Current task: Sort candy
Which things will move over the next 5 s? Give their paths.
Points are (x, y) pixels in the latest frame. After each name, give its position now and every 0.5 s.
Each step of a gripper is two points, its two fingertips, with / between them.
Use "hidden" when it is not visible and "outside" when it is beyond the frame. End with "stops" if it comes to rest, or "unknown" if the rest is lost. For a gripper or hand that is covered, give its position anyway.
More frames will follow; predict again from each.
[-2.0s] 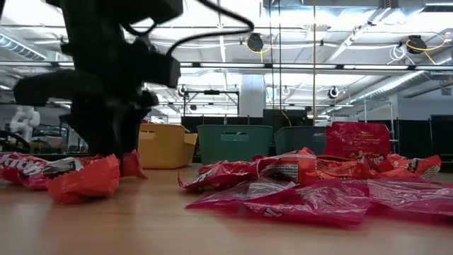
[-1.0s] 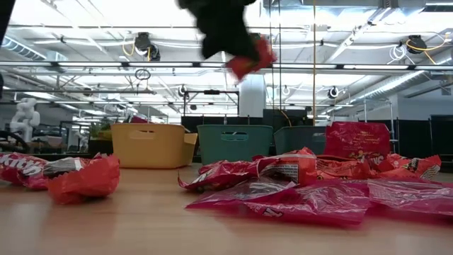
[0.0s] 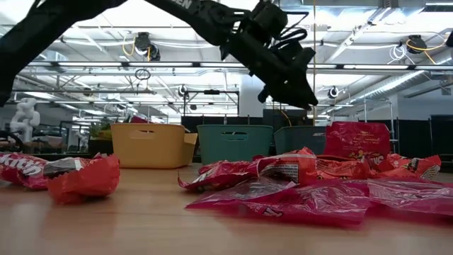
robot's left gripper: (309, 104)/(317, 100) (252, 72)/(259, 66) (143, 74)/(150, 64) (84, 97)/(88, 86) (54, 152)/(49, 152) (34, 192)/(26, 194) (29, 161)/(28, 161) (50, 119)/(50, 118) (54, 134)/(54, 126) (36, 173)/(31, 176) (33, 188)/(24, 194)
robot's right gripper: (451, 48)/outside (448, 49)/outside (452, 49)/outside outside stops

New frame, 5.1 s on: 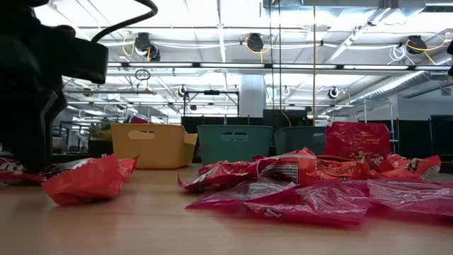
red Skittles packet: (16, 171) (10, 171) (8, 171) (8, 171) (11, 170) (16, 165) (60, 117) (170, 65) (230, 105) hidden hidden
robot's left gripper: (31, 188)/(26, 192) (27, 167)/(27, 167) (37, 139)/(36, 140) (53, 136)/(52, 138) (16, 147)/(12, 150) outside (2, 151)/(3, 152) (195, 54)/(196, 53) (229, 105)/(233, 103) (232, 116)/(237, 114) (232, 106)/(237, 103)
robot's right gripper: (452, 55)/(452, 74) (450, 57)/(451, 75) (450, 57)/(451, 75) (450, 56)/(452, 75) (452, 54)/(452, 74) (452, 53)/outside (452, 54)/(452, 74) (428, 60)/(435, 77) (391, 64)/(407, 82) (376, 67)/(394, 84) (378, 68)/(393, 84)

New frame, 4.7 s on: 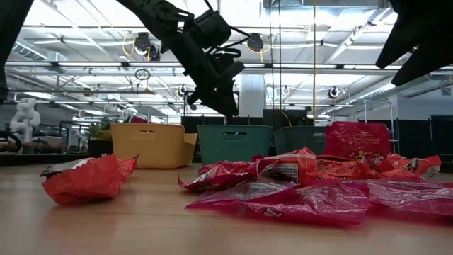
red Skittles packet: (357, 147) (357, 147) (357, 147) (357, 147) (357, 147) (357, 147) (357, 147) (307, 94) (239, 69) (235, 122) (234, 143)
robot's left gripper: (232, 116)/(237, 114) (234, 97)/(239, 94) (225, 84)/(230, 80) (196, 42)/(199, 35) (149, 66)/(149, 56) (130, 67)/(126, 54) (128, 69)/(121, 56) (124, 75)/(120, 67) (114, 68)/(110, 61) stops
robot's right gripper: (378, 69)/(393, 84) (377, 67)/(392, 83) (377, 66)/(391, 82) (367, 67)/(375, 80) (347, 69)/(346, 84) (355, 76)/(343, 87) (358, 146)/(350, 144) (304, 94)/(304, 94) (236, 70)/(236, 70) (234, 114)/(235, 115) (234, 90)/(244, 99)

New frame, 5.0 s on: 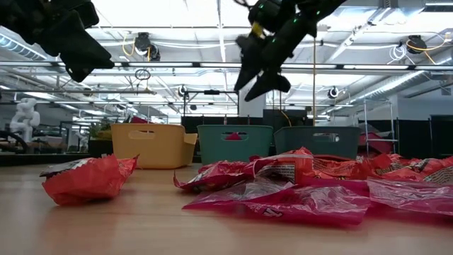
red candy packet: hidden hidden hidden hidden hidden hidden hidden (268, 112) (238, 89) (239, 121) (239, 140)
dark grey plastic bin: (316, 145) (316, 145) (316, 145) (316, 145) (317, 145) (323, 145) (328, 145) (333, 145) stops
robot's right gripper: (234, 90)/(244, 99) (267, 59)/(273, 68) (275, 60)/(279, 71) (280, 120)/(285, 122) (288, 139)/(291, 143) (286, 167)/(288, 168) (290, 170)/(290, 170) (267, 102)/(267, 102) (241, 95)/(241, 95) (237, 98)/(244, 102) (281, 94)/(295, 95)

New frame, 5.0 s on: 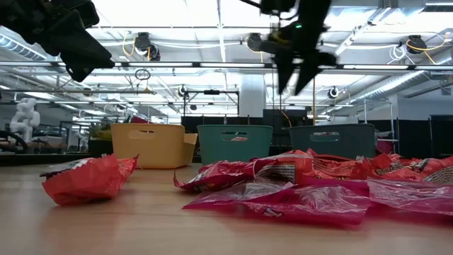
dark grey plastic bin: (333, 145) (333, 145) (333, 145) (343, 145) (334, 143) (326, 144) (323, 146) stops
robot's right gripper: (281, 94)/(295, 95) (348, 122)/(373, 128) (370, 153)/(389, 156) (363, 156)/(363, 156) (342, 152)/(342, 152) (339, 158)/(339, 159) (340, 152)/(340, 152) (335, 149)/(344, 151) (344, 113)/(359, 121) (350, 88)/(364, 101) (384, 114)/(408, 128)

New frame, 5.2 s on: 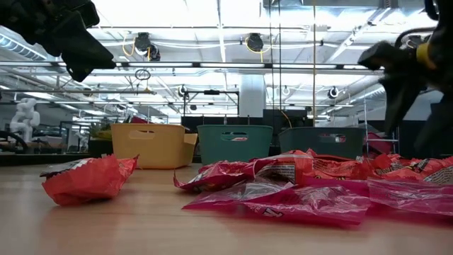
orange candy packet: (391, 165) (391, 165) (391, 147) (354, 65) (321, 87) hidden hidden hidden hidden hidden hidden
robot's right gripper: (387, 136)/(415, 148) (384, 174)/(414, 186) (396, 163)/(397, 163) (355, 76)/(355, 76) (322, 96)/(325, 96) (313, 101)/(326, 102) (297, 54)/(307, 61) (318, 49)/(326, 56) (308, 40)/(318, 52) (296, 29)/(313, 50) (336, 66)/(347, 78)

